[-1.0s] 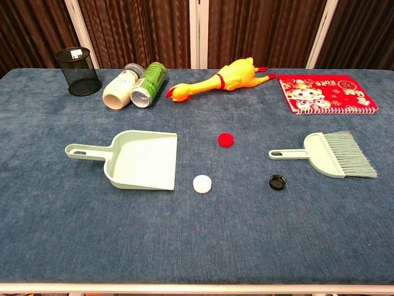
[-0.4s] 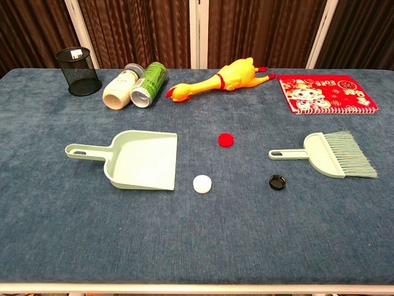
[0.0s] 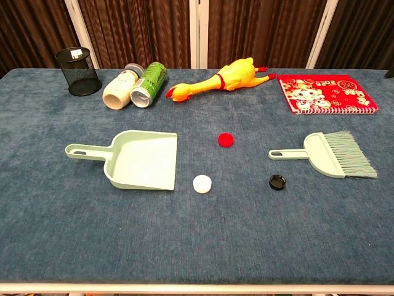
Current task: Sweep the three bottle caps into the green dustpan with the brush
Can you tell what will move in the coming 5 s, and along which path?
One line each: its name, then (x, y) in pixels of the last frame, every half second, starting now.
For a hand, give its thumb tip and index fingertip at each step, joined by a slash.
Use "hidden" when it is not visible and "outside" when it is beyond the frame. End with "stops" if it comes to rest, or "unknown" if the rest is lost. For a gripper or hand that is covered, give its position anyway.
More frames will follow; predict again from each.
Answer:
green hand brush: (330, 155) (330, 155) (330, 155) (331, 155) (333, 145) (349, 92) (361, 67) (363, 75) (353, 103) (301, 124) (255, 134)
green dustpan: (134, 159) (134, 159) (134, 159) (134, 159) (134, 159) (134, 159) (134, 159) (134, 159) (137, 157) (142, 157) (150, 159)
left robot hand: outside outside outside outside outside outside (62, 155)/(80, 125) (86, 160)/(96, 142) (95, 159)/(102, 144) (101, 156)/(108, 142) (110, 155)/(117, 142)
right robot hand: outside (312, 157)/(289, 134) (297, 160)/(281, 143) (294, 162)/(284, 150) (297, 148)/(287, 135) (316, 83)/(307, 67) (334, 54)/(327, 38) (337, 64)/(332, 47) (325, 88)/(316, 72) (276, 110)/(266, 95) (231, 124)/(221, 110)

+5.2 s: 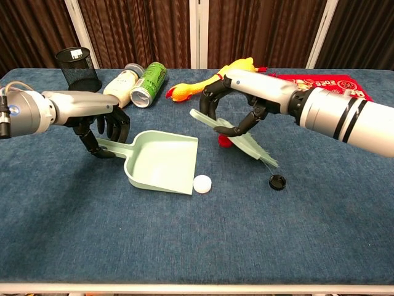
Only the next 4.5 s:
green hand brush: (238, 138) (232, 135) (259, 149) (262, 162) (240, 159) (218, 150) (229, 133) (304, 131) (334, 146) (332, 149)
green dustpan: (154, 160) (164, 163) (171, 167) (182, 168) (197, 169) (207, 169) (204, 168) stops
red bottle cap: (226, 140) (211, 152) (213, 153) (223, 155) (228, 156) (217, 156) (207, 152) stops
white bottle cap: (202, 184) (211, 185) (216, 186) (222, 187) (229, 188) (226, 190) (218, 188) (214, 188) stops
black bottle cap: (277, 182) (277, 182) (277, 182) (268, 183) (250, 183) (229, 179) (215, 174) stops
left robot hand: (114, 155)/(121, 143) (124, 157)/(131, 145) (131, 160)/(138, 148) (141, 161)/(148, 149) (156, 161)/(162, 149) (166, 161)/(172, 149) (165, 153)/(174, 141) (144, 126)/(160, 108) (80, 96)/(100, 68) outside
right robot hand: (215, 128)/(204, 115) (211, 122)/(199, 106) (239, 134)/(229, 116) (241, 147)/(232, 129) (219, 144)/(211, 125) (198, 133)/(191, 113) (212, 114)/(205, 94) (280, 125)/(269, 109) (316, 152)/(299, 133) outside

